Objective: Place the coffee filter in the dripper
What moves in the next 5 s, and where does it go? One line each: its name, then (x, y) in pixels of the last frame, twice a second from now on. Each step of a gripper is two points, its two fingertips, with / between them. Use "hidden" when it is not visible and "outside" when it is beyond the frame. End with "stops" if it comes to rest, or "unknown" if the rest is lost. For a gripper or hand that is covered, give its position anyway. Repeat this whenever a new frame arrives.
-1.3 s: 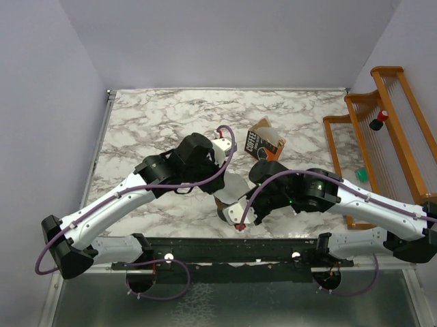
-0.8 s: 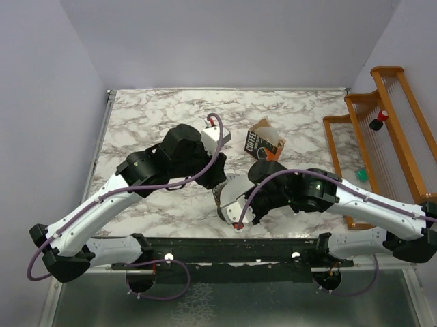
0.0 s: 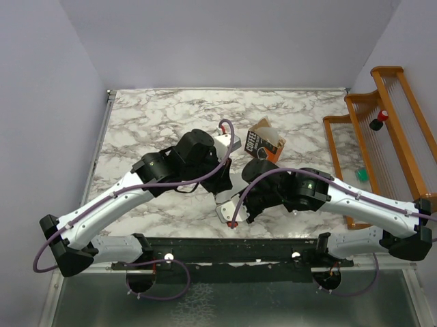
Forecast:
robot's left gripper: (232, 186)/(233, 187) (233, 188)/(234, 189) (232, 189)/(237, 193) (230, 189)/(237, 196) (230, 192)/(236, 198) (231, 195)/(235, 199) (232, 198)/(232, 198) (233, 199)/(233, 199) (233, 194)/(237, 198) (234, 197)/(234, 197) (231, 194)/(235, 198)
robot's right gripper: (236, 202)/(236, 202) (235, 202)/(235, 202) (238, 203)/(235, 195) (245, 199)/(243, 188) (246, 200)/(244, 189) stops

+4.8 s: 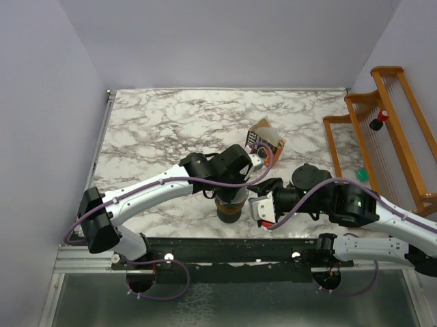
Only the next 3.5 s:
robot's left gripper: (232, 196)/(234, 198) (232, 189)/(237, 194) (231, 177)/(232, 177) (218, 177)/(218, 177) (217, 178)/(217, 178) (217, 180)/(217, 180) (206, 167)/(217, 175) (194, 144)/(218, 158)
robot's right gripper: (248, 199)/(246, 189) (250, 198)/(249, 187) (249, 187)/(250, 181) (239, 190)/(239, 190) (239, 193)/(239, 193) (240, 195)/(240, 195) (238, 185)/(248, 170) (254, 147)/(282, 129)

